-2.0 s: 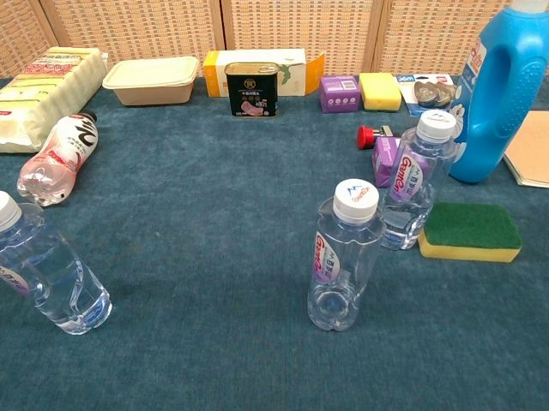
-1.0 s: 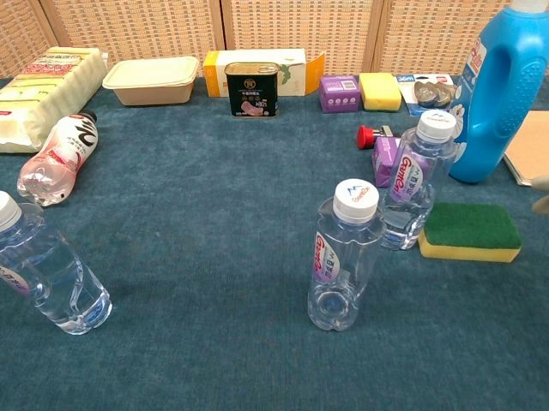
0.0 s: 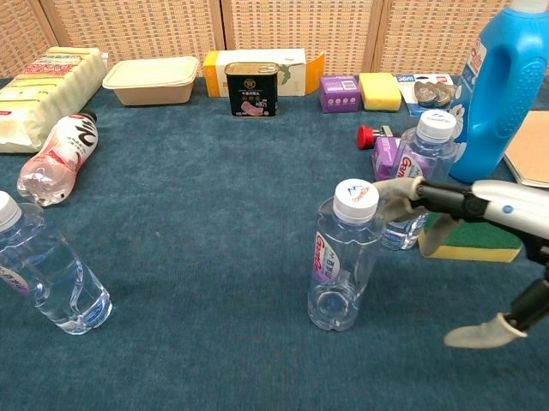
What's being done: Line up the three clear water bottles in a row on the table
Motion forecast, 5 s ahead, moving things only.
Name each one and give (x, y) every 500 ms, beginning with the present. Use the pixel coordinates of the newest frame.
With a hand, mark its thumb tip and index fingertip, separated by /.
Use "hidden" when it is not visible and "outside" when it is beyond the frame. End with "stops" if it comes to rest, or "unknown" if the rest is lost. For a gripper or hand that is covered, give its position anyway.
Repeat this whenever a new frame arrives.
clear water bottle with white cap: (343, 261) (355, 280) (348, 264) (315, 215) (278, 186) (276, 176) (282, 179) (293, 183) stops
right robot hand: (444, 340)/(360, 192) (383, 326)/(329, 228) (354, 294)/(324, 225) (321, 242)/(294, 172) (282, 208)/(260, 144) (278, 193)/(261, 137) (285, 194)/(265, 139) (294, 185)/(267, 141) (298, 152)/(257, 81) (394, 90)/(365, 0) outside

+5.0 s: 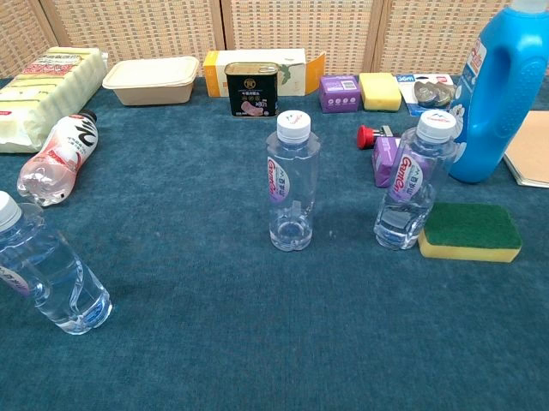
clear water bottle with white cap: (47, 270) (47, 270) (48, 270) (53, 257) (73, 219) (121, 171) (168, 163) (186, 179) (191, 185) stops
left robot hand: outside (0, 270)/(14, 152) (26, 305)/(79, 178) (73, 295)/(107, 199) (101, 249)/(111, 211) (147, 193)/(156, 167) (192, 183)/(198, 161) (211, 203)/(215, 177) (215, 210)/(219, 182) (215, 211)/(223, 181) (210, 213)/(230, 156)

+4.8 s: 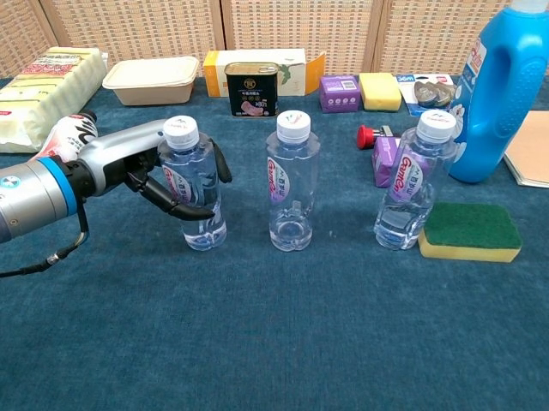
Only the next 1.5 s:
left robot hand: (215, 214)/(230, 180) (202, 211)/(230, 121) outside outside

